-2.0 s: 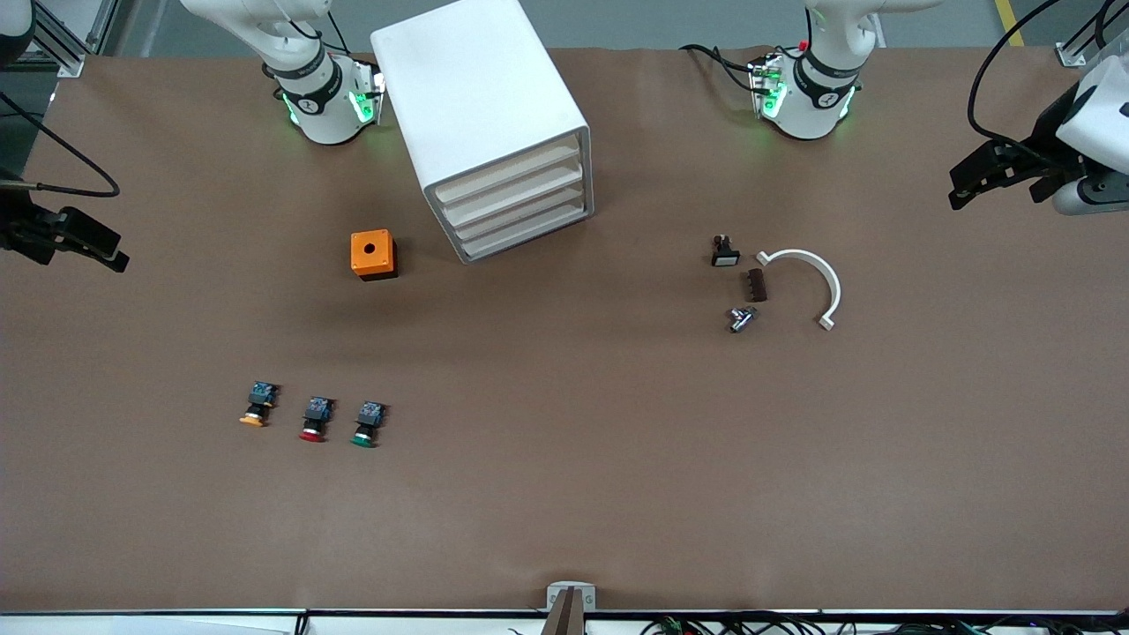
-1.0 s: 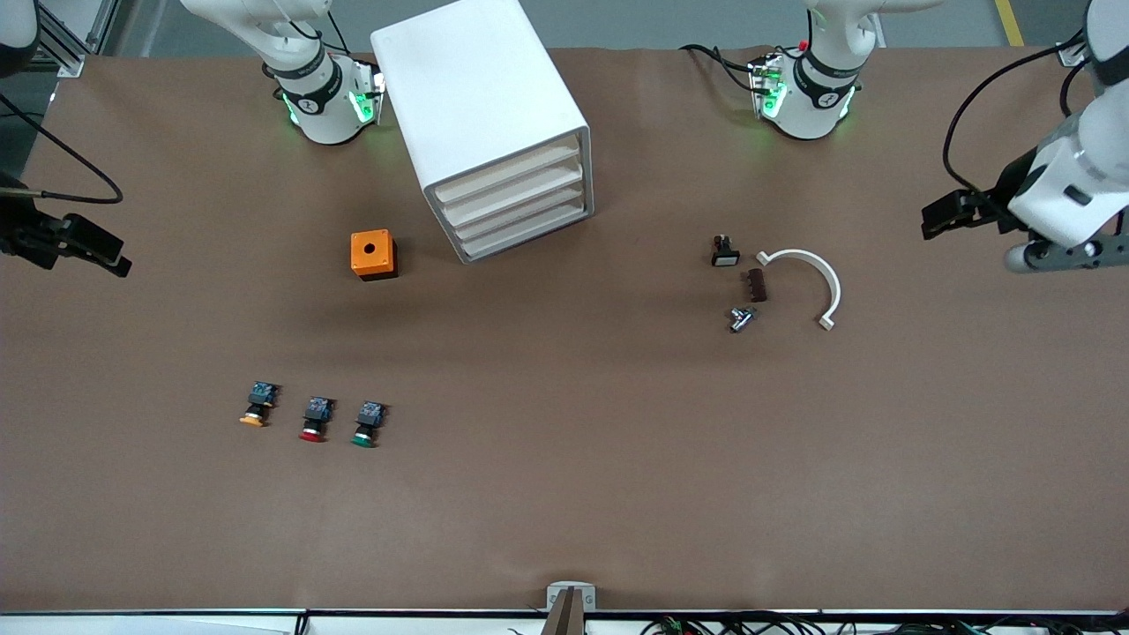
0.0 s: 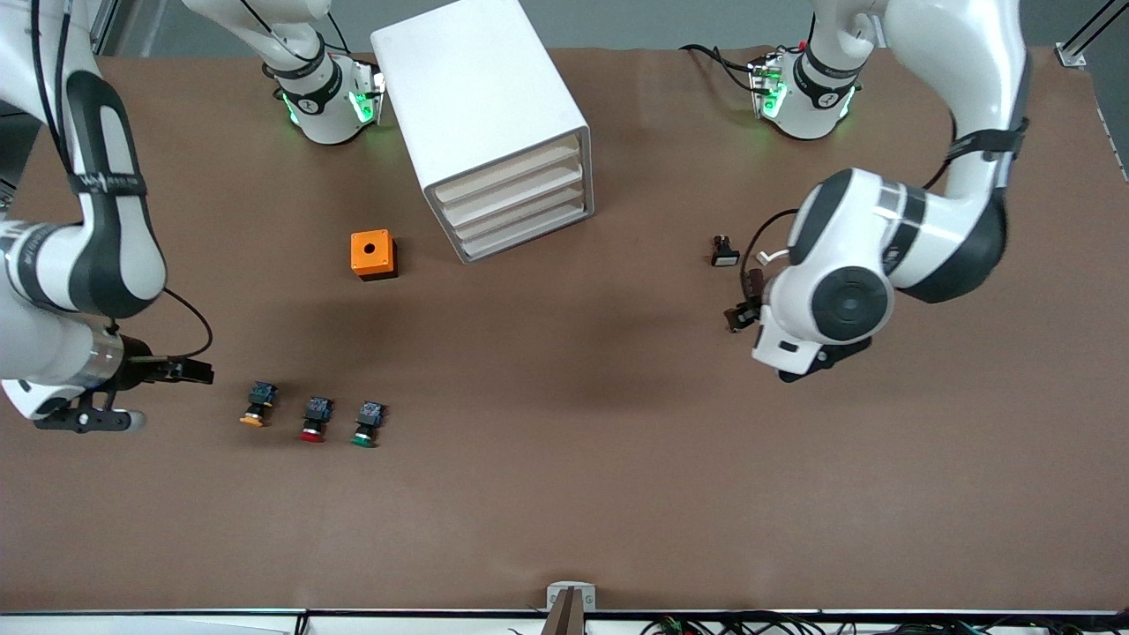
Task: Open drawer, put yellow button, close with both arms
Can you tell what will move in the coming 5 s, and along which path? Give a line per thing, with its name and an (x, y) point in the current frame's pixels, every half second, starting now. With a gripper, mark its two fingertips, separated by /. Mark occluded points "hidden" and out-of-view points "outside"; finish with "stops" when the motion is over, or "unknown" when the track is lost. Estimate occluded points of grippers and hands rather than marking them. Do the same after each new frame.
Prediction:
yellow push button: (259, 404) (259, 404) (259, 404) (260, 405) (263, 388) (266, 361) (269, 333) (330, 295) (402, 255) (485, 230) (517, 246)
white drawer: (487, 120) (487, 120) (487, 120) (487, 120) (487, 120) (487, 120) (487, 120) (501, 153) (518, 193) (524, 208) (524, 208)
robot's left gripper: (742, 307)/(794, 282) (656, 280)/(689, 239) (596, 247)/(607, 198) (559, 221)/(556, 178) (526, 186)/(520, 152) (524, 183)/(518, 153) (516, 168)/(514, 163) (544, 226)/(542, 220) (562, 272)/(558, 254) (641, 351)/(629, 305) (690, 364)/(690, 310)
robot's right gripper: (155, 376)/(208, 377) (208, 396)/(254, 397) (235, 388)/(277, 392) (259, 386)/(277, 388) (257, 391)/(275, 393) (247, 364)/(268, 368) (274, 310)/(295, 319) (320, 258)/(340, 273) (415, 225)/(431, 244) (505, 211)/(516, 231) (548, 232)/(556, 251)

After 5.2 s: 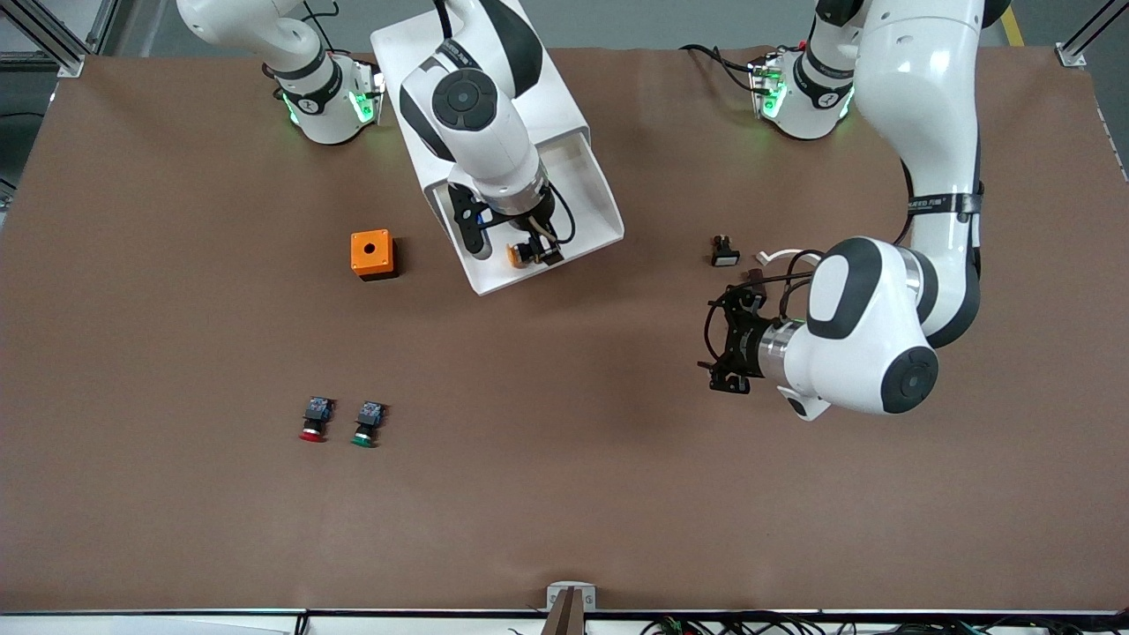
yellow push button: (531, 252) (532, 251) (533, 250) (532, 250) (527, 247) hidden hidden hidden (496, 173) stops
white drawer: (524, 208) (524, 208) (524, 208) (523, 207) (518, 196) (502, 158) (487, 121) stops
robot's left gripper: (702, 360)/(711, 305) (699, 340)/(728, 293) (671, 320)/(717, 291) (591, 304)/(642, 289) (540, 263)/(591, 253) (504, 217)/(553, 207) (495, 200)/(543, 192) (531, 255)/(579, 240) (692, 340)/(744, 310) (843, 318)/(906, 296) (964, 263)/(1034, 247)
robot's right gripper: (547, 230)/(557, 256) (489, 240)/(515, 285) (302, 293)/(340, 328) (124, 315)/(179, 327) (59, 273)/(122, 280) stops

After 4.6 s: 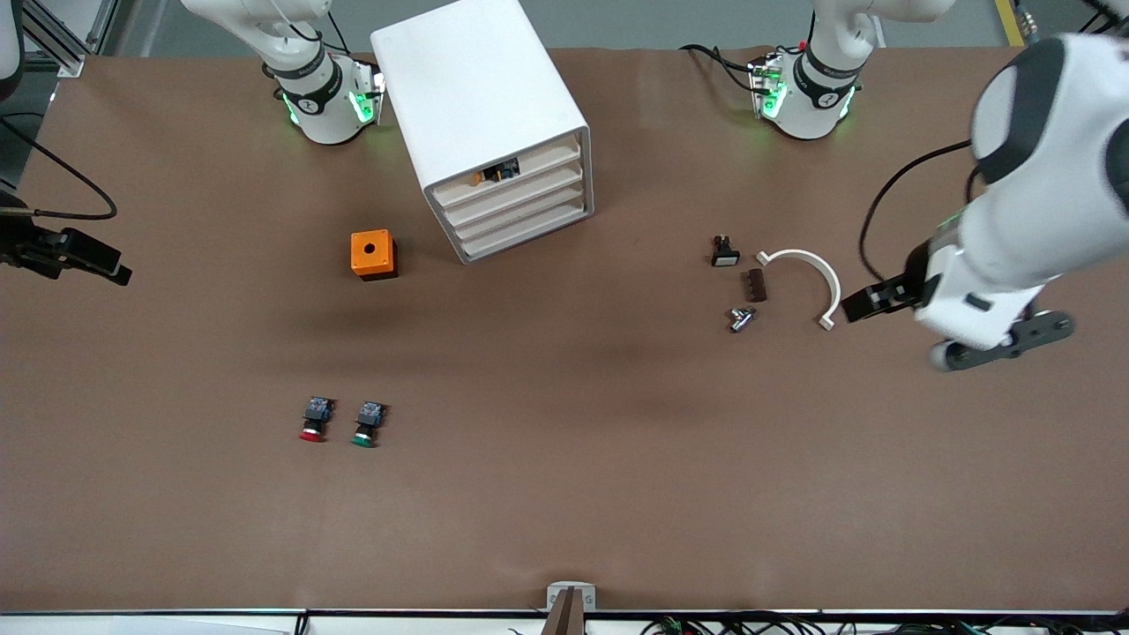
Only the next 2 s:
robot's left gripper: (857, 312)/(921, 290) (972, 258)/(1043, 243) (970, 211)/(1040, 200) (947, 198)/(1017, 189) (947, 198)/(1018, 189)

